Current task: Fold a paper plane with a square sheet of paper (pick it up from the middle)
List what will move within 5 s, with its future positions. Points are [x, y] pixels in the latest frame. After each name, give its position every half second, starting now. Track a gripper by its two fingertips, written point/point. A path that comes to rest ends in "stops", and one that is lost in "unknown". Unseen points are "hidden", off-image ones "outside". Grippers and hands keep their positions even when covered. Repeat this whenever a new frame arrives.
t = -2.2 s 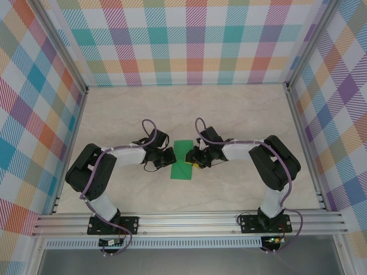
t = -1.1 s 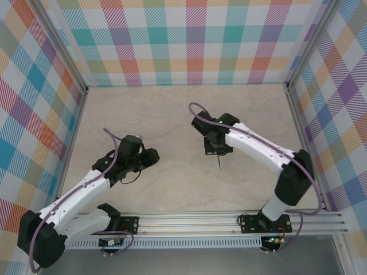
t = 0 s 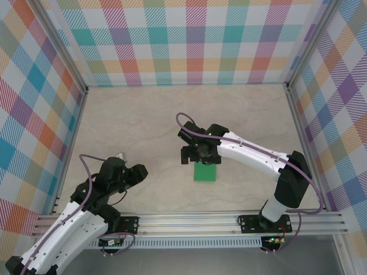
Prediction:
robot's left gripper: [136, 176]/[146, 170] [140, 176]/[149, 171] [146, 175]/[154, 170] [158, 168]/[169, 162] [184, 159]/[189, 157] [196, 158]/[200, 157] [192, 161]/[198, 160] [200, 169]/[211, 173] [205, 173]/[215, 183] [205, 174]/[210, 179] [207, 178]/[207, 178]
robot's right gripper: [187, 160]/[210, 159] [189, 162]/[211, 162] [207, 163]/[227, 167] [205, 164]/[222, 171] [214, 166]/[225, 174] [212, 164]/[221, 171] [208, 160]/[214, 164] [210, 161]/[213, 163] stops

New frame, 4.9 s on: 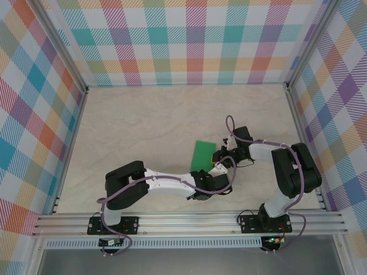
robot's left gripper: [207, 177]/[207, 177] [204, 175]/[204, 175] [202, 177]/[202, 177] [201, 175]/[201, 175] [198, 172]/[198, 172] [196, 168]/[196, 168] [193, 166]/[193, 166] stops
robot's right gripper: [211, 162]/[214, 163] [217, 154]/[219, 155] [209, 156]/[210, 157] [205, 158]/[205, 158] [206, 159]/[206, 159] [206, 159]/[206, 159] [206, 159]/[206, 159] [206, 159]/[206, 159] [206, 158]/[206, 158] [206, 158]/[206, 158] [210, 151]/[210, 151]

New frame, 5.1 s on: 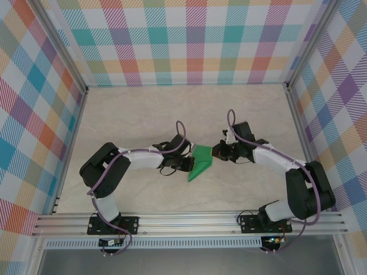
robot's right gripper: [211, 154]/[211, 154] [195, 175]/[195, 175] [192, 176]/[192, 176] [195, 177]/[195, 177] [194, 177]/[194, 177] [195, 179]/[195, 179] [194, 178]/[194, 178] [193, 180]/[193, 180] [198, 172]/[198, 172] [199, 174]/[199, 174] [203, 169]/[203, 169]

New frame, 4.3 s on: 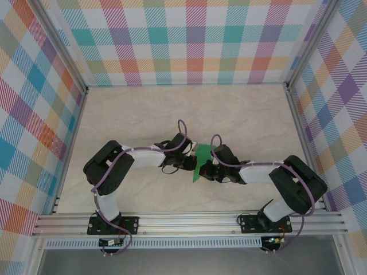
green paper sheet: [203, 160] [203, 160] [204, 159] [204, 159] [204, 159] [204, 159] [204, 159] [203, 160] [201, 162] [200, 164] [198, 166]
robot's left gripper: [195, 166]/[195, 166] [195, 166]/[195, 166] [195, 166]/[195, 166] [195, 166]/[195, 166] [195, 166]/[195, 166] [195, 166]/[195, 166] [195, 166]/[195, 166] [194, 166]/[195, 166] [192, 169]/[192, 169] [192, 173]/[192, 173] [189, 175]/[190, 175]
robot's right gripper: [199, 174]/[199, 174] [200, 173]/[200, 173] [203, 169]/[203, 169] [206, 164]/[206, 164] [207, 164]/[207, 164] [211, 161]/[211, 161] [212, 161]/[212, 161] [212, 159]/[212, 159] [211, 158]/[211, 158] [202, 172]/[202, 172] [200, 175]/[200, 175]

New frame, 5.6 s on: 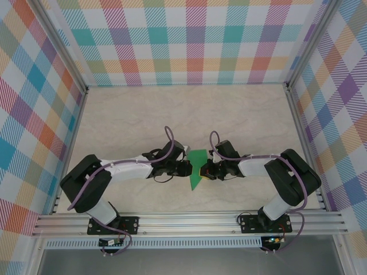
robot's right gripper: [200, 174]/[200, 174] [200, 174]/[200, 174] [196, 180]/[196, 180] [193, 186]/[193, 186] [194, 184]/[194, 184] [191, 184]/[191, 184] [196, 177]/[196, 177] [199, 174]/[199, 174] [200, 171]/[200, 171] [202, 167]/[202, 167] [205, 163]/[205, 163]

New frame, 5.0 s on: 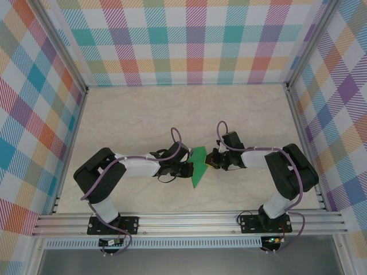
green paper sheet: [198, 164] [198, 164] [198, 164] [194, 170] [193, 170] [192, 171] [192, 171] [193, 169] [194, 167] [203, 161] [209, 164]
robot's left gripper: [191, 173]/[191, 173] [191, 173]/[191, 173] [191, 173]/[191, 173] [186, 179]/[186, 179] [181, 175]/[184, 176] [180, 174]/[183, 174] [179, 173]/[183, 173] [179, 173]/[183, 173] [180, 177]/[187, 179] [180, 177]/[190, 181] [177, 171]/[190, 175]
robot's right gripper: [205, 163]/[205, 163] [207, 162]/[207, 162] [207, 161]/[207, 161] [212, 166]/[216, 168] [207, 174]/[214, 178] [196, 173]/[203, 176] [194, 175]/[198, 176] [194, 174]/[197, 175] [196, 170]/[196, 171] [202, 167]/[202, 167] [209, 163]/[210, 163]

